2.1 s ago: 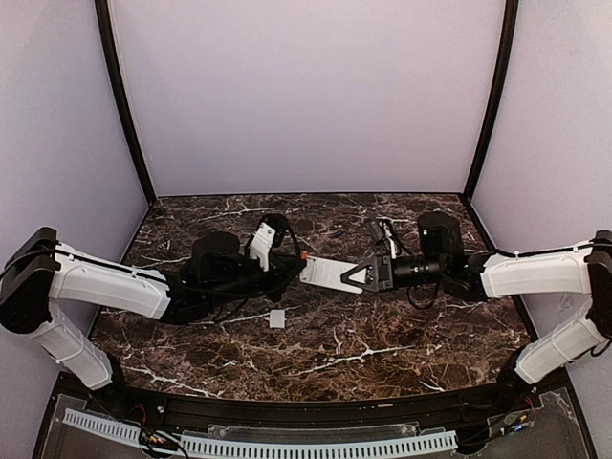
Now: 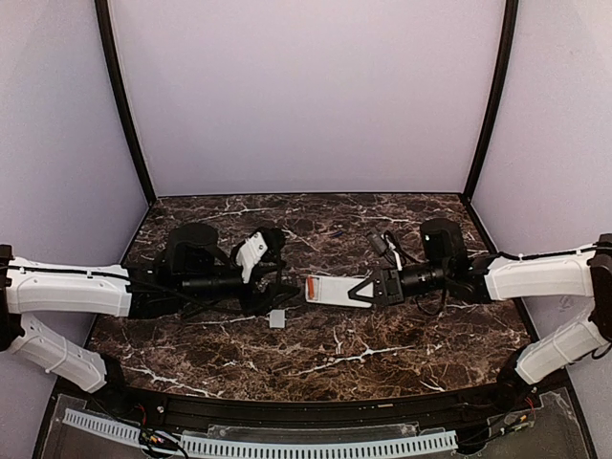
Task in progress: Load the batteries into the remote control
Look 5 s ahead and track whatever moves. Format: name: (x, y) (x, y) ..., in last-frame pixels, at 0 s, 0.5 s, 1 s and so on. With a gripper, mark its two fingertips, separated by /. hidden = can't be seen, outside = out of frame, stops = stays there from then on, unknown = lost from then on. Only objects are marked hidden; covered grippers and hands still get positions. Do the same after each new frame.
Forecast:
white remote control: (339, 292) (337, 303) (334, 314) (331, 326) (329, 337) stops
orange battery: (310, 288) (308, 301) (305, 315) (303, 328) (301, 341) (300, 344) (300, 344) (300, 344) (300, 344) (300, 344) hidden
left gripper: (299, 292)/(295, 287) (299, 304)/(296, 299) (299, 317)/(297, 311) (299, 330)/(298, 323) (298, 342)/(298, 335) (299, 345)/(299, 338) (300, 345)/(300, 338) (302, 346)/(302, 339) (303, 346)/(303, 340) (307, 348)/(307, 341) (308, 347)/(308, 340)
right gripper: (348, 293)/(350, 297) (345, 304)/(347, 308) (342, 315)/(344, 320) (339, 327)/(341, 331) (336, 338)/(338, 342) stops

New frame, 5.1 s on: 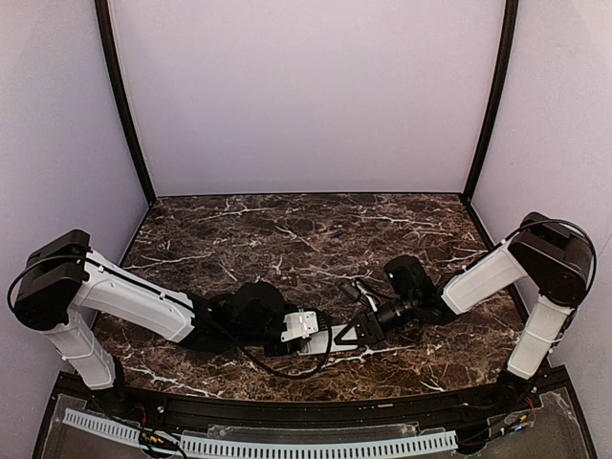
left gripper: (308, 346)/(308, 339) (303, 345)/(303, 339) (302, 346)/(302, 339) (304, 347)/(304, 340) (304, 347)/(304, 340) (303, 348)/(303, 341) (301, 349)/(301, 342) (300, 350)/(300, 343) (298, 349)/(298, 343) (299, 348)/(299, 341) (293, 337)/(291, 329)

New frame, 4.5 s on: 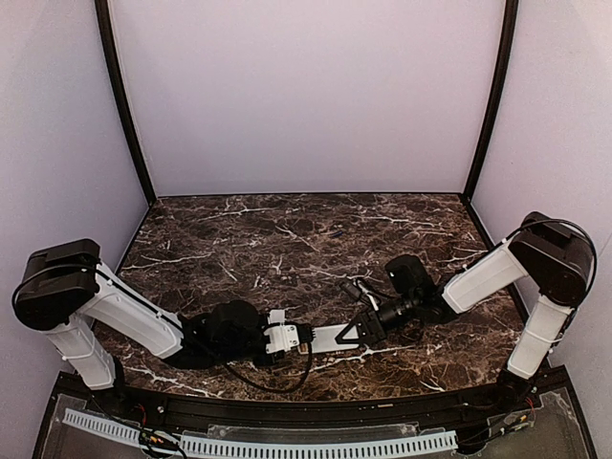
white remote control: (329, 339) (330, 334) (331, 320) (333, 315) (334, 313) (336, 312) (337, 312) (340, 310) (349, 306) (359, 301) (368, 297)
orange battery: (302, 343) (304, 337) (303, 320) (304, 316) (305, 315) (306, 313) (307, 313) (311, 311) (321, 305) (332, 300) (343, 294)
left gripper: (299, 348)/(299, 341) (292, 337)/(290, 328) (292, 306)/(288, 301) (301, 307)/(298, 303) (307, 308)/(305, 305) (308, 307)/(306, 304) (308, 307)/(306, 304) (310, 305)/(309, 301) (315, 293)/(315, 288) (319, 281)/(321, 276) (323, 270)/(326, 263)
right gripper: (337, 339)/(338, 343) (339, 335)/(341, 339) (341, 321)/(343, 325) (343, 318)/(345, 321) (345, 316)/(347, 320) (346, 315)/(348, 318) (347, 315)/(349, 318) (350, 313)/(352, 317) (359, 309)/(361, 312) (367, 304)/(369, 308) (376, 300)/(378, 304)

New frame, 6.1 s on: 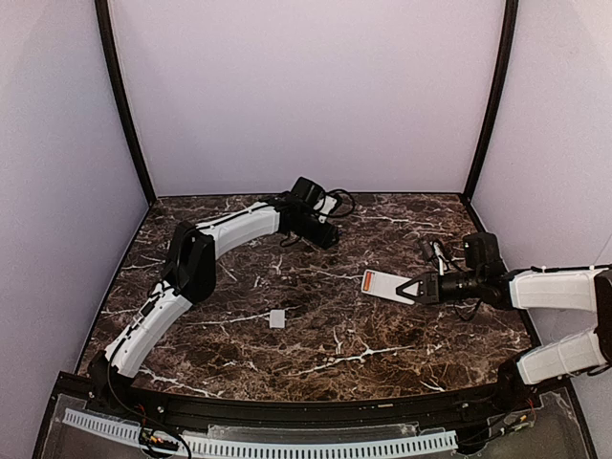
white remote control: (390, 287) (391, 288) (392, 289) (392, 288) (393, 287) (395, 278) (393, 231) (386, 223) (375, 229) (366, 245) (373, 242)
orange battery: (367, 281) (368, 282) (369, 283) (369, 282) (370, 281) (373, 272) (379, 225) (373, 216) (360, 223) (350, 239) (355, 235)
dark blue battery: hidden hidden hidden hidden hidden (352, 236) (353, 234) (354, 233) (354, 233) (334, 252) hidden
left gripper: (333, 243)/(339, 234) (332, 243)/(339, 235) (330, 244)/(337, 237) (329, 247)/(336, 240) (327, 254)/(334, 248) (325, 263)/(331, 257) (324, 265)/(331, 259) (321, 266)/(328, 259) (320, 264)/(326, 257) (320, 261)/(326, 253) (318, 276)/(323, 269)
right gripper: (396, 290)/(398, 294) (396, 290)/(398, 294) (397, 291)/(399, 295) (398, 291)/(399, 295) (399, 290)/(400, 294) (399, 281)/(401, 285) (395, 234)/(396, 237) (388, 224)/(389, 228) (378, 230)/(379, 234) (371, 247)/(372, 251) (378, 243)/(379, 247)

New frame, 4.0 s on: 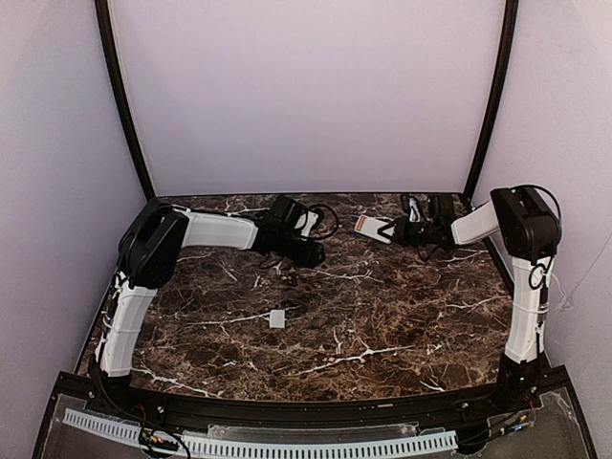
white remote control: (374, 229) (367, 245) (374, 242) (381, 247) (387, 251) (392, 256) (395, 257) (396, 256) (396, 252) stops
orange battery: (360, 224) (350, 239) (356, 235) (361, 240) (366, 245) (371, 250) (373, 251) (373, 249) (371, 244) stops
dark blue battery: (354, 233) (334, 252) hidden hidden hidden hidden hidden (316, 277) (316, 277) (316, 277) hidden
left gripper: (319, 264)/(326, 257) (320, 262)/(326, 254) (318, 277)/(323, 270) (312, 284)/(320, 278) (307, 291)/(316, 286) (310, 289)/(320, 286) (313, 283)/(323, 278) (311, 275)/(321, 267) (310, 269)/(317, 256) (312, 272)/(319, 262) (314, 282)/(326, 279)
right gripper: (378, 230)/(379, 234) (371, 247)/(372, 250) (379, 243)/(380, 247) (385, 248)/(387, 252) (392, 253)/(394, 257) (397, 258)/(399, 262) (400, 259)/(402, 263) (402, 258)/(404, 262) (405, 256)/(407, 260) stops

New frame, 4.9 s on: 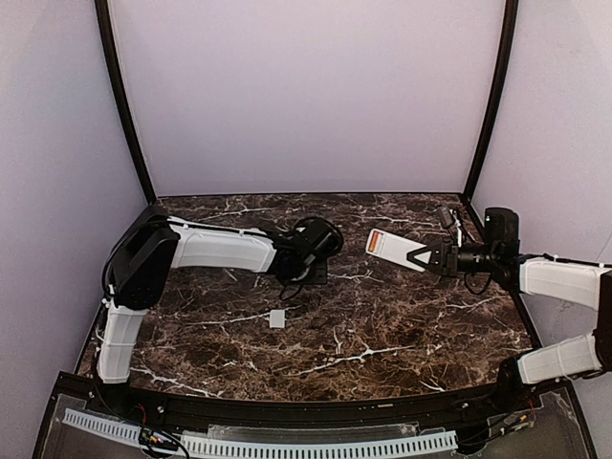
white remote control: (398, 251) (399, 252) (400, 254) (382, 283) (358, 307) (345, 313) (340, 317) (339, 318) stops
orange battery: (373, 241) (374, 243) (375, 245) (358, 278) (335, 304) (321, 309) (316, 312) (315, 313) (314, 315) hidden (311, 318)
left gripper: (315, 283)/(326, 280) (314, 281)/(327, 277) (312, 282)/(323, 278) (292, 288)/(298, 283) (297, 297)/(300, 293) (315, 318)/(317, 313) (315, 318)/(317, 312) (315, 318)/(317, 312) (317, 319)/(320, 313) (320, 318)/(325, 311) (320, 306)/(328, 298)
right gripper: (406, 254)/(408, 258) (407, 257)/(409, 260) (407, 258)/(409, 262) (390, 286)/(392, 289) (366, 308)/(368, 312) (352, 314)/(354, 318) (346, 318)/(348, 321) stops

